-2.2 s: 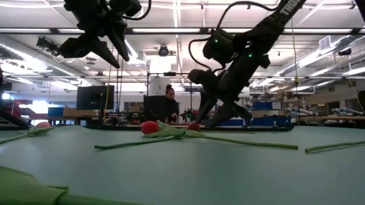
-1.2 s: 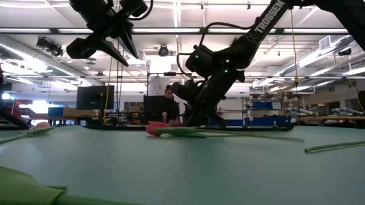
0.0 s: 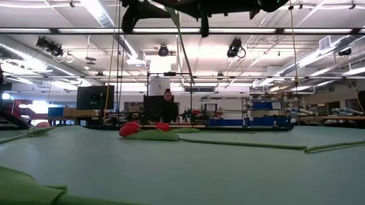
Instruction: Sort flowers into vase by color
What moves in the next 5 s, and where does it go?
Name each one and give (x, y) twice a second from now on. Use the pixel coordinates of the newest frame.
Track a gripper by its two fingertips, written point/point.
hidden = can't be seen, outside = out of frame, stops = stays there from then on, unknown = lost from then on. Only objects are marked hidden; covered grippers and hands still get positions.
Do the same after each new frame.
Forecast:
pink tulip: (176, 24) (175, 14) (137, 18) (100, 22) (71, 25) hidden hidden hidden hidden hidden hidden
robot's left gripper: (171, 17)/(174, 8) (174, 14)/(177, 6) (171, 0)/outside outside (76, 20)/(76, 20) outside outside outside outside outside outside
robot's right gripper: (172, 5)/(172, 5) outside outside (170, 2)/(172, 12) (175, 7)/(179, 15) (177, 2)/(182, 11) outside/(182, 8) outside/(182, 5) outside/(181, 5) outside/(178, 7) outside/(174, 7)

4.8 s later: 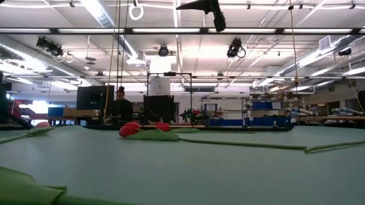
robot's left gripper: outside outside outside outside (47, 50)/(50, 38) (52, 78)/(63, 71) (55, 97)/(70, 92) (51, 114)/(69, 112) (155, 47)/(160, 37) outside outside
robot's right gripper: outside/(176, 8) outside/(172, 8) outside/(172, 10) (172, 14)/(177, 26) (180, 39)/(187, 49) (221, 82)/(229, 87) (228, 88)/(234, 92) (241, 95)/(245, 100) (249, 111)/(251, 117) (208, 51)/(210, 63) outside/(201, 11)

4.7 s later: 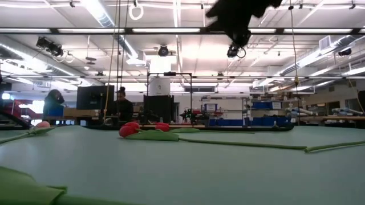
pink tulip: (48, 194) (48, 194) (48, 194) (48, 194) (55, 193) (85, 161) (111, 102) (104, 67) (97, 32) (90, 10) (86, 9)
robot's left gripper: outside outside (106, 5)/outside (100, 21)/(95, 12) (114, 32)/(111, 25) (117, 36)/(115, 29) (116, 5)/outside outside outside outside outside
robot's right gripper: (205, 17)/(205, 31) (221, 21)/(214, 41) (158, 18)/(151, 61) (119, 44)/(119, 82) outside/(75, 187) outside/(97, 204) (132, 65)/(132, 65) (151, 8)/(152, 8) outside outside outside

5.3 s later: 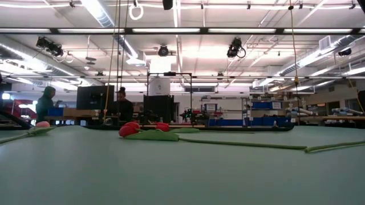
robot's right gripper: outside outside (153, 11)/(157, 17) (166, 23)/(171, 28) (176, 20)/(182, 26) (177, 19)/(182, 25) (175, 17)/(180, 23) (171, 13)/(176, 19) (168, 9)/(173, 15) (165, 7)/(171, 14) (150, 63)/(164, 74)

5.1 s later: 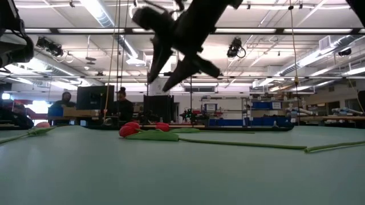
red tulip: (203, 140) (203, 140) (203, 140) (206, 118) (233, 50) (270, 8) hidden hidden hidden hidden hidden
robot's left gripper: outside outside outside outside (129, 21)/(133, 10) (143, 45)/(148, 36) (147, 52)/(153, 45) (145, 53)/(152, 48) (144, 55)/(151, 49) (140, 58)/(147, 53) (140, 58)/(147, 53)
robot's right gripper: (149, 79)/(163, 88) (152, 118)/(163, 121) (153, 139)/(161, 140) (158, 134)/(159, 134) (175, 30)/(175, 31) outside outside outside outside outside outside

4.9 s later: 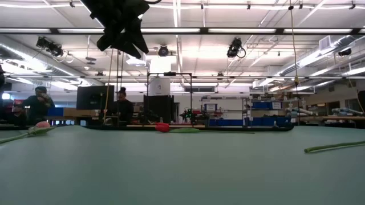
pink tulip: (341, 145) (341, 145) (341, 145) (341, 145) (341, 145) (341, 145) (341, 145) (341, 145) (341, 145) (359, 141) (301, 83)
robot's left gripper: (140, 58)/(147, 53) (138, 60)/(145, 55) (137, 61)/(143, 57) (137, 61)/(143, 55) (135, 62)/(141, 56) (138, 60)/(143, 54) (140, 58)/(143, 52) (134, 62)/(135, 57) (132, 63)/(133, 57) (131, 63)/(133, 57) (134, 61)/(136, 55)
robot's right gripper: outside outside outside outside (332, 16)/(341, 25) (311, 38)/(324, 43) (313, 71)/(329, 72) (358, 121)/outside outside outside (289, 94)/(290, 94)

